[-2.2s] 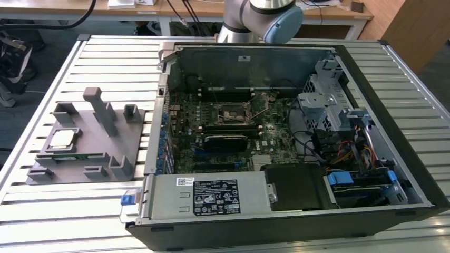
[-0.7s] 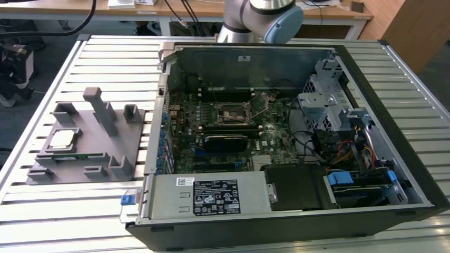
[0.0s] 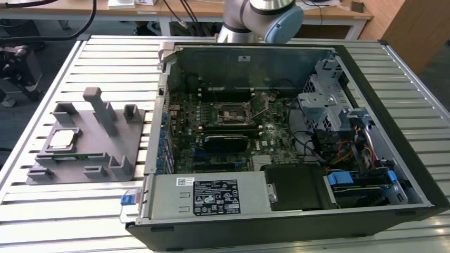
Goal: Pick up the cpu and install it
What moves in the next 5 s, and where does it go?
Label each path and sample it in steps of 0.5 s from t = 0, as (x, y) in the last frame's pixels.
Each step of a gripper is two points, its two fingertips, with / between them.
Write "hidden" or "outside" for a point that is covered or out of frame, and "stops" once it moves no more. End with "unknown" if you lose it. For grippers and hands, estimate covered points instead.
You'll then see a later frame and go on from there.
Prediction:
gripper: (39, 104)/(12, 104) (45, 106)/(10, 107) (48, 109)/(11, 110) (51, 111)/(13, 113) (53, 114)/(16, 116) (54, 116)/(18, 118) (55, 117)/(19, 119) (55, 117)/(19, 120) (56, 118)/(20, 120) (57, 119)/(21, 122) (59, 121)/(24, 124)

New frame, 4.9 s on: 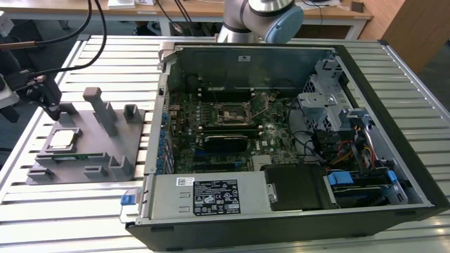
gripper: (58, 121)/(23, 124) (60, 123)/(25, 125) (61, 123)/(26, 125) (63, 124)/(29, 126) (64, 126)/(31, 128) (65, 127)/(32, 129) (66, 128)/(32, 130) (66, 128)/(33, 130) stops

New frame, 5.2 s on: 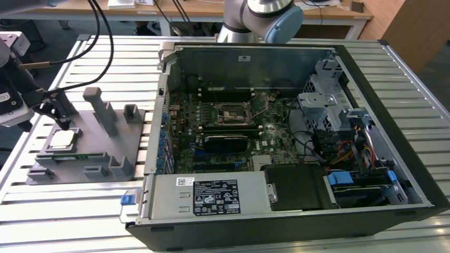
gripper: (68, 131)/(35, 133) (68, 131)/(36, 133) (68, 132)/(36, 133) (69, 132)/(37, 134) (69, 133)/(37, 135) (70, 133)/(38, 135) (70, 134)/(38, 136) (71, 135)/(40, 137) (73, 136)/(41, 137) stops

